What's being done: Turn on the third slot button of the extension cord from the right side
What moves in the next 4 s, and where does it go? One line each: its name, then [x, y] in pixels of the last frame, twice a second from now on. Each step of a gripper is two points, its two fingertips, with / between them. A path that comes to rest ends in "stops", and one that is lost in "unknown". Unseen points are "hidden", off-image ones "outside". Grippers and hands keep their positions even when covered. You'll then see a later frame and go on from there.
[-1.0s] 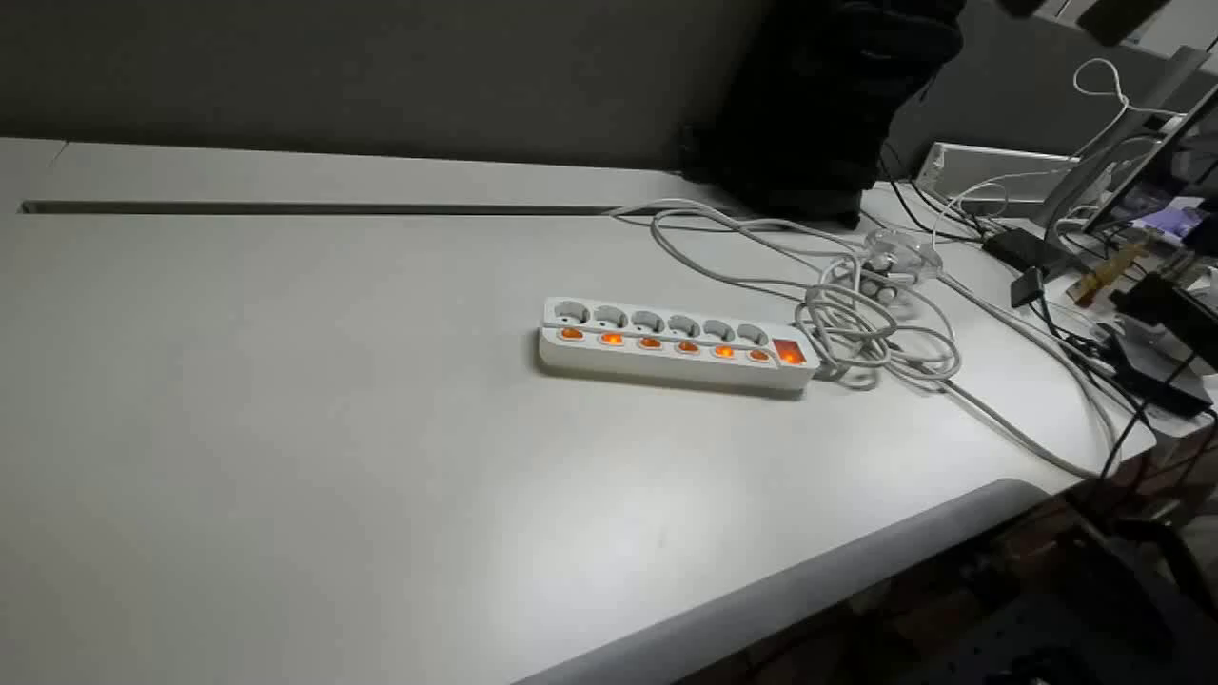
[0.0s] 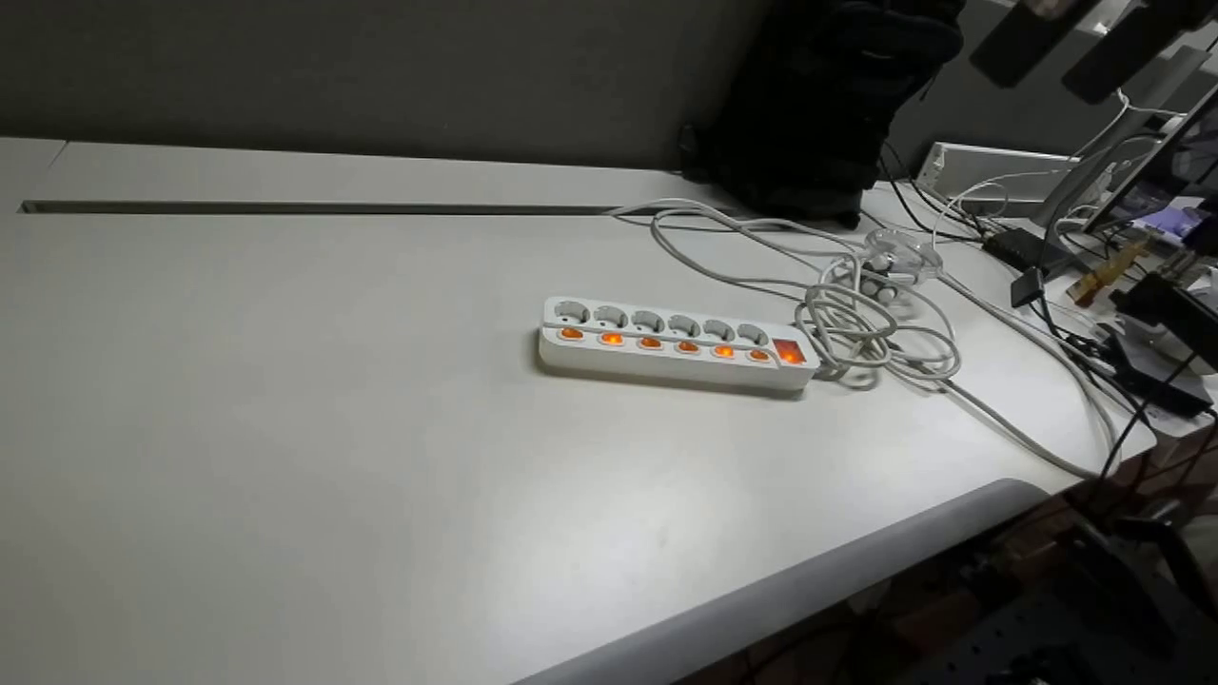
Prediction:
black robot gripper: [990, 76]/[1081, 91] [900, 132]/[979, 151] [803, 199]/[865, 211] [718, 271]/[755, 266] [733, 290]/[744, 289] [753, 307]/[763, 308] [755, 331]/[765, 333] [718, 337]/[727, 339] [685, 342]/[695, 344]

